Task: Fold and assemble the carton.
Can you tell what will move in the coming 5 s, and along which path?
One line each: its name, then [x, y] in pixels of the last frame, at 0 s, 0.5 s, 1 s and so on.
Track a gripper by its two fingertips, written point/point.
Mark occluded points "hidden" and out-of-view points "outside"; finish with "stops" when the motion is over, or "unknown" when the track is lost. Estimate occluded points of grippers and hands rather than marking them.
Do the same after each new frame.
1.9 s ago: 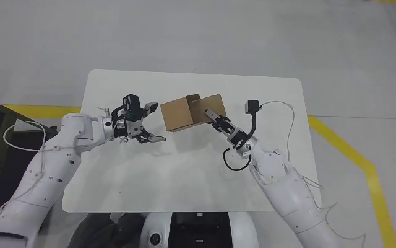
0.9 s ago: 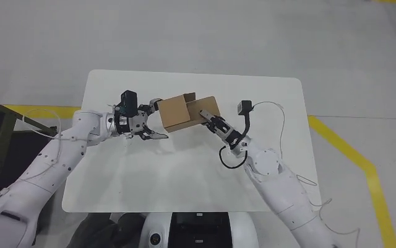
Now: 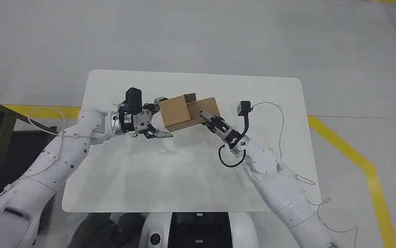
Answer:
brown cardboard carton: [187, 112] [186, 112] [185, 112] [182, 112] [185, 118] [184, 129] [175, 136] [166, 143] [166, 143] [166, 143] [164, 148]
robot's left gripper: [168, 100]/[172, 139] [170, 104]/[174, 134] [170, 104]/[173, 131] [164, 103]/[168, 129] [170, 108]/[172, 136] [173, 117]/[173, 147] [170, 117]/[170, 148] [159, 106]/[160, 141] [131, 95]/[138, 133] [123, 95]/[131, 133] [120, 94]/[129, 132]
robot's right gripper: [201, 112]/[201, 112] [200, 112]/[200, 112] [200, 110]/[200, 115] [215, 111]/[210, 117] [205, 123]/[197, 125] [200, 128]/[189, 129] [215, 123]/[200, 122] [212, 122]/[202, 126] [172, 153]/[191, 139] [159, 157]/[188, 142] [166, 150]/[179, 144]

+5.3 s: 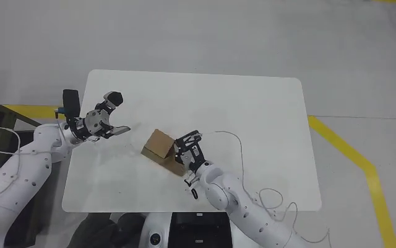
brown cardboard carton: [163, 151] [168, 146] [177, 142] [171, 143] [169, 142] [168, 141] [167, 140] [166, 139] [166, 137] stops
robot's left gripper: [120, 93]/[130, 131] [134, 101]/[141, 141] [147, 120]/[147, 161] [152, 119]/[149, 161] [156, 121]/[152, 163] [161, 129]/[157, 160] [159, 127]/[156, 157] [158, 124]/[155, 153] stops
robot's right gripper: [174, 144]/[174, 144] [178, 136]/[179, 136] [184, 131]/[184, 131] [178, 131]/[178, 131] [175, 132]/[176, 132] [174, 131]/[174, 131] [165, 138]/[182, 117] [170, 137]/[195, 110] [176, 158]/[190, 125] [172, 137]/[180, 121] [165, 146]/[176, 127]

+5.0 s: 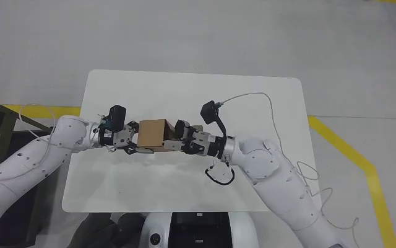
brown cardboard carton: [165, 136] [165, 137] [164, 135] [165, 132] [161, 127] [159, 128] [157, 129] [159, 130] [163, 129] stops
robot's left gripper: [156, 125]/[153, 153] [158, 125]/[155, 154] [156, 123]/[154, 152] [153, 121]/[152, 149] [150, 116]/[149, 144] [154, 119]/[153, 148] [156, 120]/[156, 148] [158, 123]/[157, 150] [157, 120]/[158, 146] stops
robot's right gripper: [165, 146]/[176, 127] [157, 147]/[168, 129] [164, 145]/[176, 125] [206, 116]/[215, 113] [200, 126]/[208, 133] [182, 135]/[191, 136] [177, 133]/[190, 134] [177, 129]/[190, 128] [174, 133]/[185, 131] [179, 130]/[184, 129] [179, 127]/[183, 128]

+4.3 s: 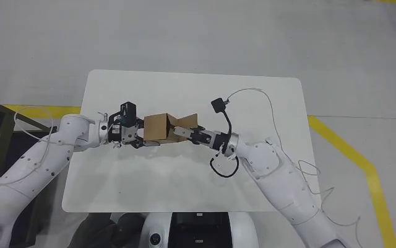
robot's left gripper: [158, 119]/[159, 146] [159, 121]/[161, 144] [159, 121]/[161, 144] [158, 121]/[161, 144] [158, 121]/[161, 143] [158, 119]/[160, 142] [157, 118]/[160, 141] [159, 118]/[162, 141] [160, 122]/[162, 134] stops
robot's right gripper: [176, 131]/[184, 128] [180, 129]/[182, 129] [178, 127]/[183, 127] [179, 126]/[184, 127] [178, 126]/[182, 126] [181, 123]/[184, 123] [183, 122]/[185, 122] [179, 121]/[181, 121] [179, 119]/[184, 120] [175, 121]/[180, 122] [176, 117]/[182, 119]

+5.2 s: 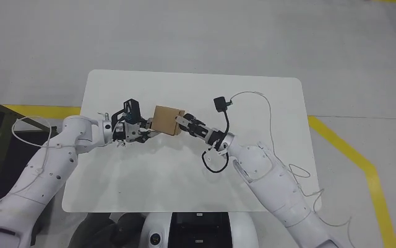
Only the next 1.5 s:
brown cardboard carton: [168, 121] [170, 121] [170, 137] [170, 141]
robot's left gripper: [161, 124]/[163, 132] [162, 123]/[163, 132] [162, 122]/[164, 133] [144, 104]/[153, 136]
robot's right gripper: [176, 118]/[182, 120] [171, 116]/[179, 118] [190, 114]/[201, 118] [183, 133]/[197, 128]

